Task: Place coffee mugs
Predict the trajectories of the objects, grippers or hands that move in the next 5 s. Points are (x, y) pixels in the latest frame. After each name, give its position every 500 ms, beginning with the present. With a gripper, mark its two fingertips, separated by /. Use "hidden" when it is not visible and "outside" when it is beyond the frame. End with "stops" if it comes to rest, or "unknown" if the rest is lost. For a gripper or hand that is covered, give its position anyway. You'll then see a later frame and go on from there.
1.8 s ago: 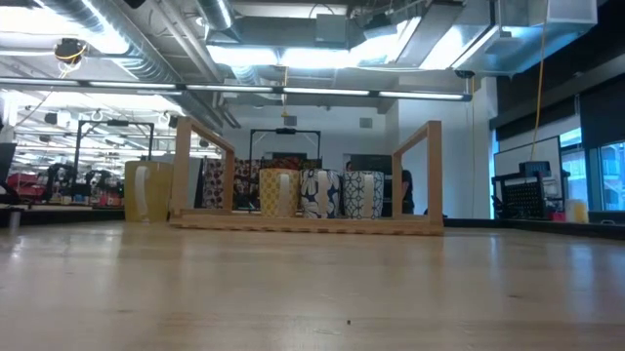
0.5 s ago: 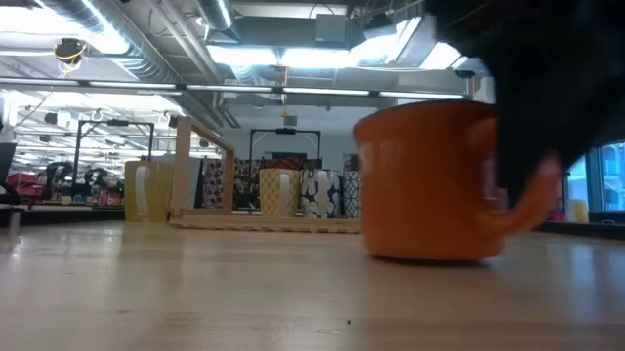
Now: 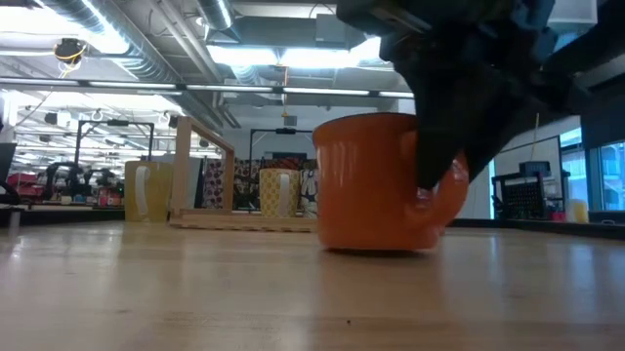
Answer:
orange mug: (385, 181) (379, 156) (350, 146) (335, 151) (322, 158) (322, 177) (342, 170) (366, 180) (375, 192) stops
robot's right gripper: (430, 187)/(444, 190) (408, 152)/(421, 157) (375, 132)/(386, 135) (349, 144)/(358, 146) (337, 148)/(345, 150) (335, 172)/(344, 174) (345, 163)/(354, 165) (372, 179)/(380, 180) (375, 192)/(384, 193) (362, 184)/(394, 187) (309, 86)/(346, 104)

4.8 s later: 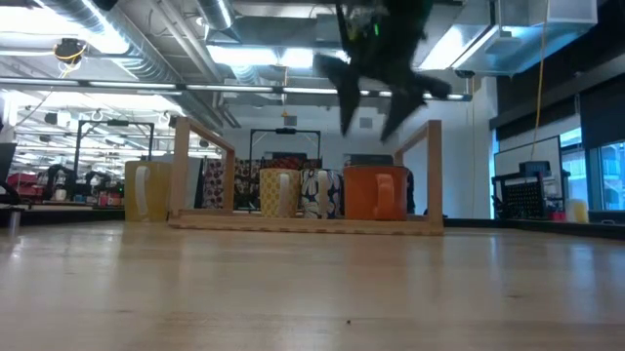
mustard-colored mug: hidden hidden hidden hidden hidden hidden hidden (124, 18) (195, 18) (212, 21) (226, 35)
robot's left gripper: outside outside outside outside outside outside outside (133, 24)/(134, 23) (181, 38)/(181, 37) (191, 42)/(191, 40) (184, 36)/(189, 24)
robot's right gripper: (348, 140)/(384, 145) (288, 50)/(330, 82) (314, 18)/(356, 62) outside/(403, 30) outside/(404, 25) outside/(405, 27) outside/(399, 16) outside outside outside outside

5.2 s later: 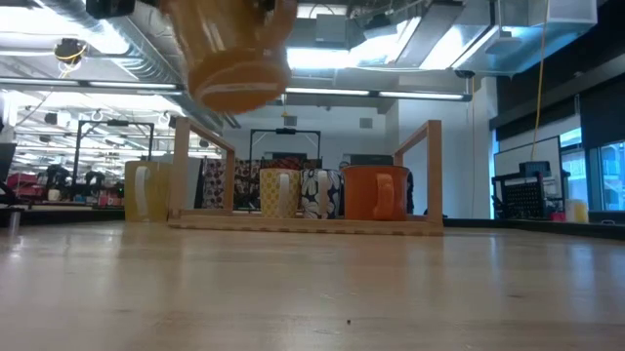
mustard-colored mug: (231, 41) (268, 110) (300, 155) (302, 169) (305, 183) (305, 190) stops
robot's left gripper: (169, 8)/outside outside outside outside outside outside outside outside outside (178, 65)/(184, 60) (167, 130)/(174, 129)
robot's right gripper: outside (273, 67)/(283, 71) (294, 126)/(303, 129) (297, 157)/(305, 159) (301, 166)/(309, 167) (298, 182)/(306, 183) (291, 196)/(309, 198) (283, 164)/(317, 171) (335, 47)/(363, 58) (402, 45)/(420, 42) (426, 85)/(440, 76)

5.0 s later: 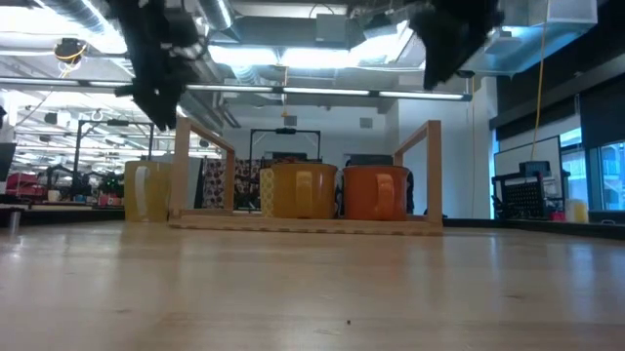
yellow mug with white handle: (149, 191) (149, 191) (149, 191) (154, 165) (187, 142) (220, 120) (242, 121) (245, 156) (238, 174) (237, 180) (242, 183)
robot's left gripper: (167, 130)/(174, 129) (163, 162)/(169, 162) (163, 180)/(165, 180) (167, 154)/(167, 154) (210, 55)/(211, 55) (249, 57)/(249, 57) (254, 104)/(255, 104) (260, 138)/(260, 137) (251, 158)/(252, 158) (251, 167)/(252, 167) (256, 171)/(259, 170)
robot's right gripper: (426, 85)/(440, 76) (435, 149)/(451, 147) (431, 147)/(446, 146) (428, 146)/(443, 144) (423, 144)/(439, 143) (424, 144)/(438, 143) (424, 145)/(438, 144) (424, 145)/(438, 144) (423, 144)/(437, 143) (415, 140)/(430, 140) (415, 140)/(430, 140)

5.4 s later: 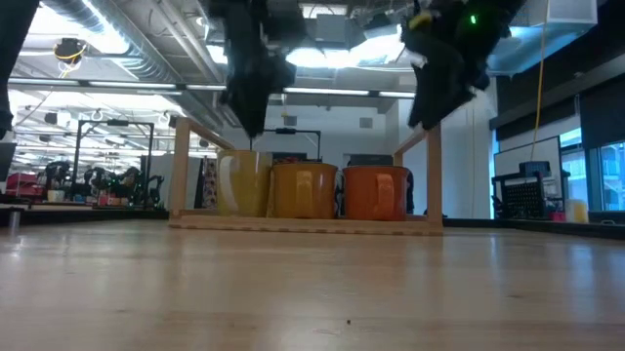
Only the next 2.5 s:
robot's left gripper: (255, 142)/(260, 140) (265, 53)/(265, 48) (207, 63)/(207, 62) (191, 72)/(190, 71) (168, 75)/(167, 74) (164, 96)/(164, 96)
robot's right gripper: (414, 135)/(428, 135) (395, 17)/(396, 38) (456, 51)/(454, 56) (479, 78)/(477, 85) (491, 75)/(488, 81) (486, 95)/(483, 101)

